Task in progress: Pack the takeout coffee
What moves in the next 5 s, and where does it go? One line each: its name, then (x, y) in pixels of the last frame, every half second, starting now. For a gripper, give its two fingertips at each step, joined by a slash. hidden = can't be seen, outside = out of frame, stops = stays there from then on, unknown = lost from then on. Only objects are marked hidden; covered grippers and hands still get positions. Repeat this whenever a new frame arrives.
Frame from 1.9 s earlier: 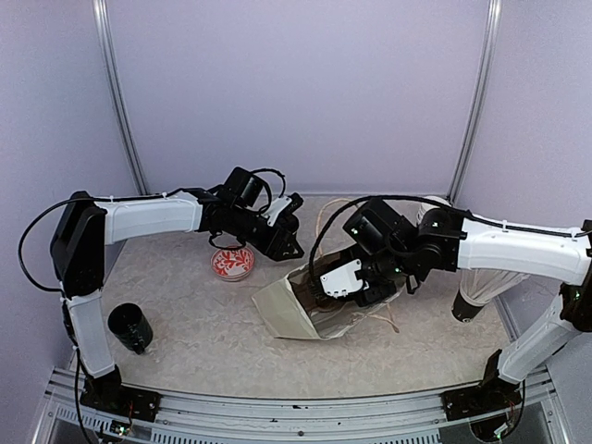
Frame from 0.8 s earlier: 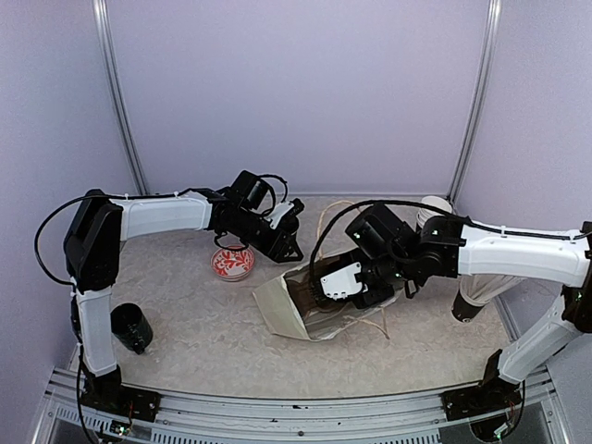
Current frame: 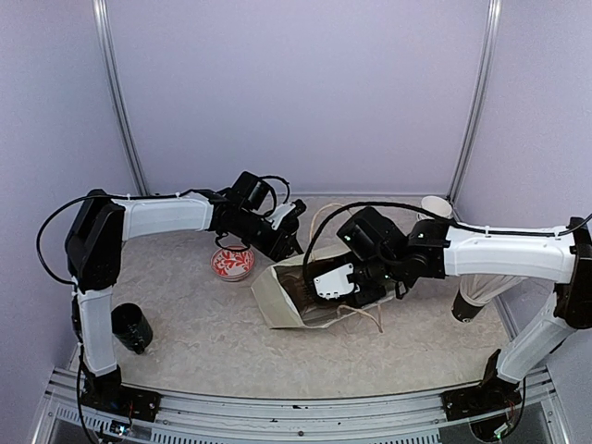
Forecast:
cream paper bag: (321, 288) (322, 288) (327, 299) (330, 310) (330, 313) (337, 314) (342, 298) (354, 286) (358, 290) stops
black lidded coffee cup: hidden hidden hidden hidden hidden (358, 316) (356, 310) hidden hidden hidden (369, 308)
brown cardboard cup carrier: (318, 286) (320, 288) (331, 309) hidden hidden hidden (339, 324) hidden hidden hidden hidden
robot's left gripper: (291, 252)/(304, 260) (296, 260)/(308, 268) (311, 276)/(321, 284) (319, 286)/(328, 295) (296, 260)/(308, 268) (281, 234)/(294, 242) (265, 205)/(280, 214) (259, 190)/(278, 199) (266, 195)/(287, 203) (266, 206)/(289, 215) (274, 213)/(296, 225)
robot's right gripper: (346, 295)/(338, 265) (347, 297)/(338, 267) (354, 309)/(341, 281) (359, 323)/(343, 297) (355, 327)/(340, 301) (366, 333)/(344, 297) (358, 317)/(340, 278) (356, 303)/(342, 266) (357, 294)/(342, 257) (359, 280)/(344, 239) (357, 221)/(347, 170)

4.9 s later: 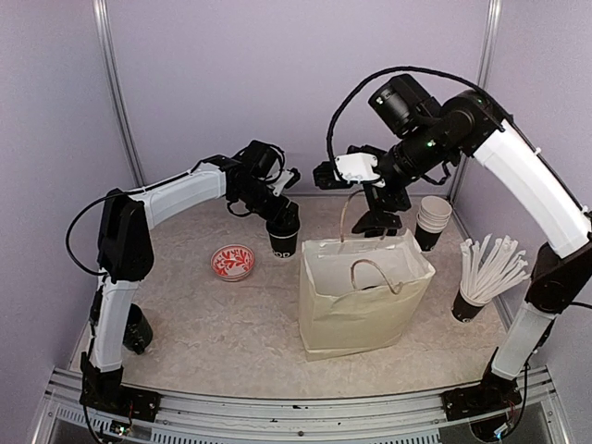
robot's left gripper: (274, 213)/(296, 225) (273, 213)/(296, 226) (275, 215)/(295, 227) (273, 220)/(291, 231) (273, 236)/(290, 251) (269, 226)/(289, 242) (262, 200)/(292, 215) (260, 217)/(286, 230) (262, 217)/(285, 229) (259, 211)/(286, 225) (260, 217)/(285, 228)
robot's right gripper: (355, 231)/(344, 182) (377, 185)/(376, 136) (387, 172)/(390, 126) (387, 171)/(391, 125) (392, 167)/(396, 123) (392, 168)/(396, 124) (391, 173)/(395, 130) (406, 164)/(417, 130) (402, 183)/(411, 150) stops

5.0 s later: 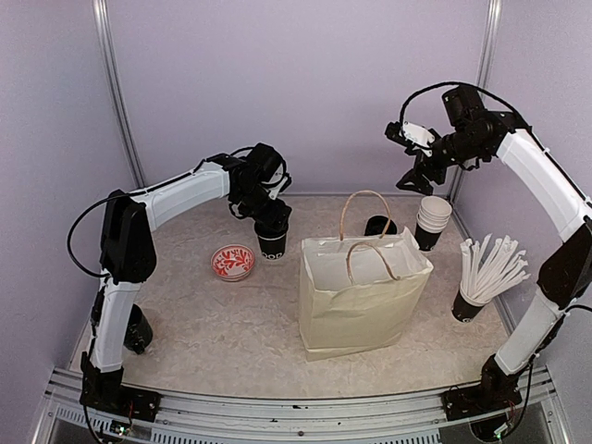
cream paper bag: (360, 293) (360, 293) (360, 293) (360, 293) (360, 293) (360, 293) (360, 293) (360, 293) (360, 293) (351, 281) (340, 267)
black lidded coffee cup: (272, 236) (265, 254) (261, 290) (256, 314) (253, 319) (253, 318) (254, 303) (254, 256) (254, 209) (272, 191) (300, 202)
robot's left gripper: (261, 217)/(284, 228) (255, 230)/(277, 243) (248, 268)/(270, 286) (239, 297)/(268, 325) (237, 294)/(264, 319) (238, 295)/(263, 317) (242, 297)/(264, 317) (229, 248)/(256, 265) (219, 188)/(250, 201) (235, 169)/(267, 185) (267, 186)/(297, 206)
robot's right gripper: (399, 186)/(408, 153) (398, 189)/(408, 156) (395, 186)/(404, 154) (390, 198)/(397, 167) (390, 203)/(397, 171) (390, 204)/(397, 173) (390, 207)/(397, 175) (394, 181)/(396, 148) (387, 239)/(379, 214) (366, 234)/(366, 233) (357, 217)/(357, 217)

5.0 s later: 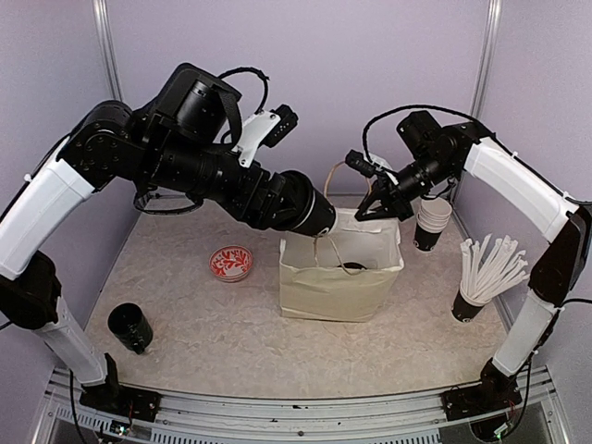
cream paper bag: (339, 265) (339, 273) (339, 282) (338, 282) (338, 284) (340, 284) (342, 283) (339, 287) (334, 295) (329, 303) (324, 307)
black lidded coffee cup: (302, 204) (324, 239) (322, 278) (313, 288) hidden hidden hidden hidden hidden hidden hidden
robot's left gripper: (270, 189)/(300, 209) (301, 223)/(327, 252) (309, 263)/(329, 298) (308, 278)/(324, 316) (305, 278)/(318, 317) (307, 278)/(317, 317) (314, 274)/(324, 312) (304, 278)/(312, 315) (295, 284)/(302, 320) (288, 293)/(293, 328) (281, 287)/(287, 321)
robot's right gripper: (357, 218)/(357, 217) (350, 224)/(350, 224) (344, 234)/(344, 234) (345, 236)/(344, 235) (342, 244)/(342, 243) (342, 246)/(342, 244) (342, 247)/(342, 246) (341, 248)/(341, 247) (341, 250)/(340, 248) (353, 219)/(344, 196) (322, 229)/(323, 219)

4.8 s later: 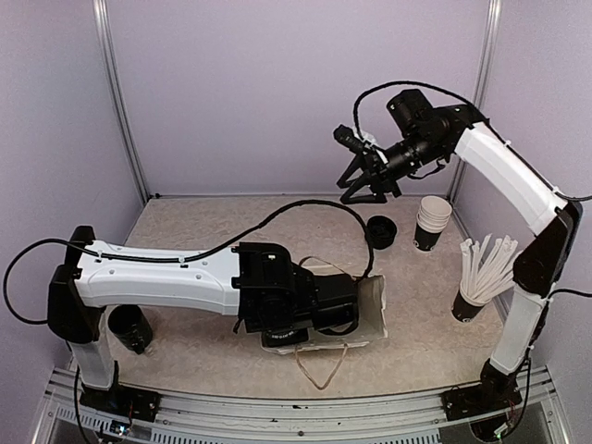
cream paper bag: (325, 309) (324, 305) (324, 302) (316, 306) (306, 313) (303, 310) (300, 306) (298, 304) (298, 302) (296, 304) (295, 313)
black lidded coffee cup: hidden (335, 302) (333, 300) (328, 308) (324, 323) (323, 326) (321, 327) (320, 328) (321, 327) hidden hidden
brown cardboard cup carrier: hidden hidden hidden (307, 312) (306, 315) (305, 319) (304, 324) (303, 328) (303, 327) hidden hidden
robot's left gripper: (282, 292)/(288, 326) (281, 287)/(287, 322) (282, 286)/(288, 319) (278, 296)/(285, 330) (270, 309)/(278, 343) (270, 312)/(279, 345) (269, 306)/(280, 339) (269, 303)/(281, 333) (272, 299)/(286, 334) (278, 278)/(300, 318) (282, 255)/(307, 296)
robot's right gripper: (342, 202)/(340, 187) (314, 236)/(317, 227) (309, 254)/(311, 246) (305, 280)/(306, 272) (308, 295)/(309, 287) (309, 300)/(310, 292) (315, 311)/(313, 304) (325, 271)/(325, 264) (332, 268)/(333, 262) (336, 261)/(338, 255) (338, 257)/(339, 251)

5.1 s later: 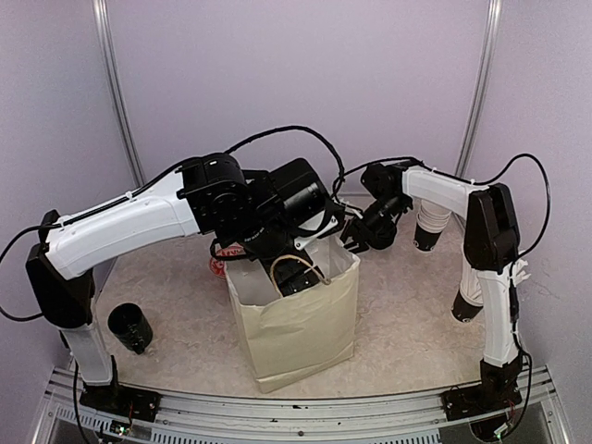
cream paper bag: (295, 313) (299, 314) (300, 317) (300, 317) (296, 305) (294, 289) (295, 284) stops
robot's left gripper: (284, 246)/(310, 287) (287, 213)/(319, 255) (239, 174)/(279, 202) (264, 217)/(288, 235) (289, 202)/(289, 202) (291, 185)/(291, 185) (292, 179)/(306, 192) (283, 192)/(309, 229) (268, 164)/(301, 202) (261, 157)/(296, 195) (259, 158)/(295, 197)
robot's right gripper: (338, 256)/(339, 250) (344, 242)/(345, 235) (349, 234)/(350, 226) (353, 236)/(354, 227) (396, 186)/(399, 180) (421, 188)/(426, 179) (450, 233)/(454, 218) (473, 251)/(479, 238) (477, 234)/(483, 223) (476, 246)/(481, 237) (475, 251)/(478, 245)

